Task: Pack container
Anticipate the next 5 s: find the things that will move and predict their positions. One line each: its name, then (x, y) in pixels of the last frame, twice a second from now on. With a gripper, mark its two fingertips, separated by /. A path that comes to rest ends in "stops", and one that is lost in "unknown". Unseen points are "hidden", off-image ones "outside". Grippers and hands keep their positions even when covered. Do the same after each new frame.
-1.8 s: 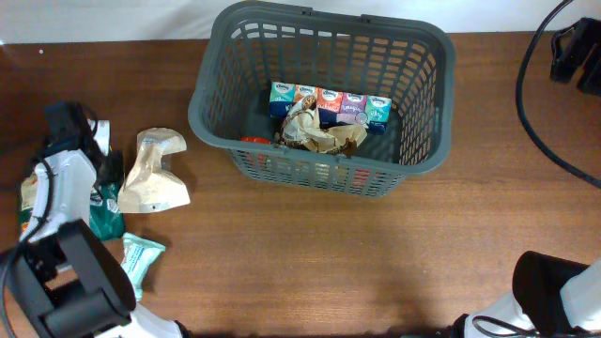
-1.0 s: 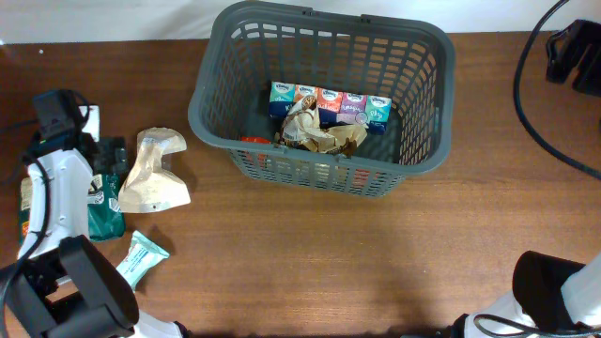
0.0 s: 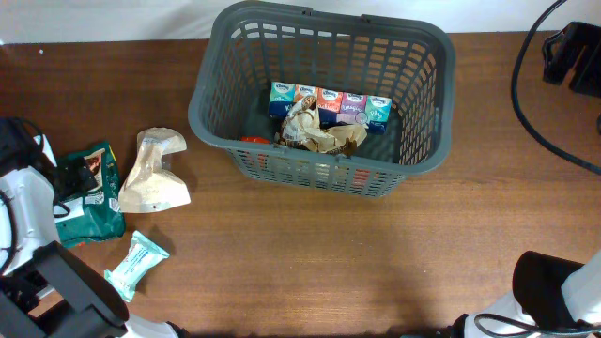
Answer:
green coffee pouch: (71, 201) (71, 201) (71, 200) (71, 199) (70, 197) (69, 195) (69, 194) (69, 193) (72, 202) (66, 198) (56, 177)
robot's left gripper: (37, 202)/(85, 180) (53, 189)/(100, 174) (65, 196)/(110, 182) (70, 199)/(114, 185) (68, 196)/(112, 182) (68, 197)/(111, 184) (71, 201)/(112, 189) (89, 196)/(91, 195) (90, 202)/(91, 202) (80, 196)/(82, 195) (61, 178)/(62, 177)

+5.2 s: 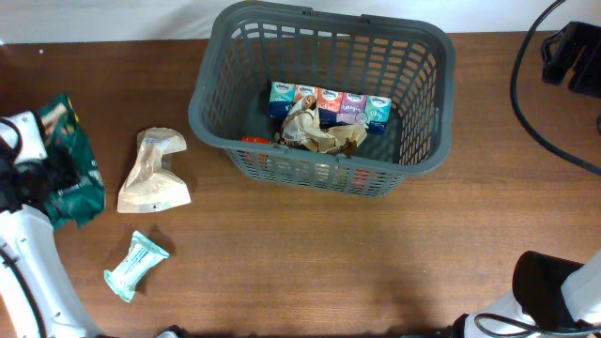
green coffee pouch: (52, 167) (56, 66) (216, 42) (286, 47) (298, 72) (304, 86) stops
beige paper pouch: (154, 174) (154, 174) (154, 174) (154, 174) (154, 174) (154, 174) (154, 174) (154, 174) (156, 173) (160, 171) (205, 121)
robot's left gripper: (58, 159)/(60, 158) (47, 18)/(48, 18) outside (302, 30)/(303, 31) (289, 15)/(327, 47) (74, 38)/(144, 42) (80, 128)/(137, 128) (126, 155)/(170, 160) (149, 157)/(178, 162) (163, 157)/(165, 157) (102, 30)/(106, 31)

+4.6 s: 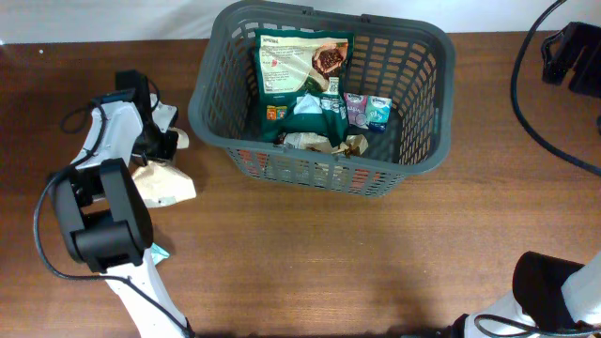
beige paper pouch: (161, 171) (216, 108) (272, 45) (311, 101) (302, 144) (300, 153) stops
robot's left gripper: (160, 152)/(163, 152) (99, 0)/(104, 2) (284, 16)/(287, 19) (284, 35)/(321, 68) (106, 48)/(163, 58) (130, 158)/(176, 165) (123, 202)/(169, 208) (122, 240)/(174, 253) (131, 253)/(185, 270) (145, 233)/(191, 256) (124, 247)/(173, 263)

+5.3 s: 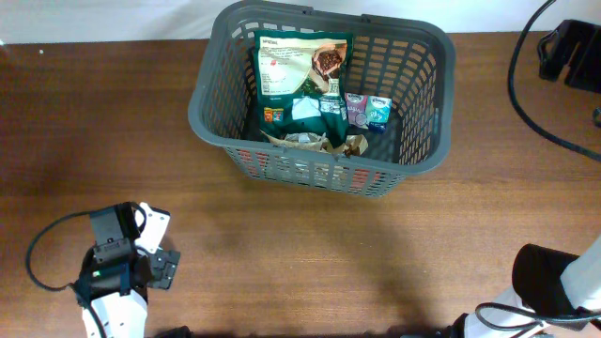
small light teal packet: hidden hidden hidden (137, 266) (137, 266) (142, 267) (134, 262) hidden (152, 19) (267, 31) (279, 119)
robot's left gripper: (114, 251)/(164, 263) (118, 246)/(165, 260) (116, 250)/(161, 261) (116, 253)/(160, 261) (128, 258)/(167, 263) (141, 258)/(153, 259) (135, 256)/(138, 257) (55, 134)/(60, 135) (116, 11)/(121, 12) (293, 15)/(297, 17) (296, 17)/(341, 41)

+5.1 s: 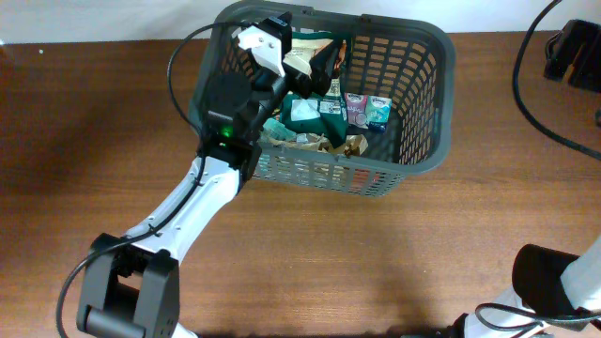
robot's left gripper: (294, 16)/(339, 39) (150, 6)/(211, 16) (67, 124)/(132, 116) (45, 174)/(122, 163) (85, 205)/(148, 190) (79, 199)/(145, 185) (83, 197)/(148, 183) stops
robot's right gripper: (549, 45)/outside (556, 47)/outside (567, 89)/outside (546, 221)/outside (507, 333)/(597, 332) outside outside outside/(479, 336) outside/(480, 335) (439, 289)/(507, 260) (409, 225)/(466, 193)

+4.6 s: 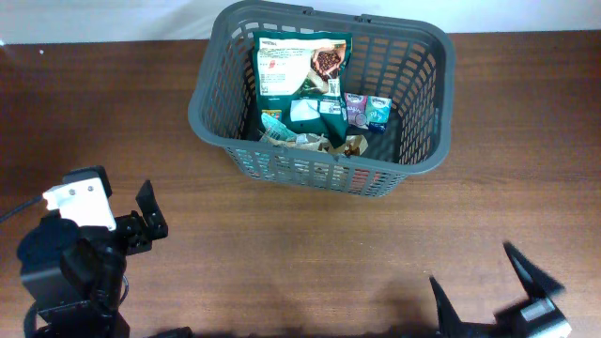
robot's left gripper: (84, 198)/(148, 184) (84, 198)/(149, 184) (84, 198)/(149, 184) (85, 198)/(149, 184) (85, 198)/(149, 184) (85, 198)/(149, 184) (85, 198)/(149, 184) (96, 166)/(167, 168) (134, 175)/(204, 193) (141, 191)/(204, 200) (151, 198)/(205, 200)
robot's right gripper: (434, 274)/(501, 241) (407, 221)/(463, 190) (430, 197)/(491, 183) (426, 199)/(481, 187) (419, 208)/(470, 195) stops

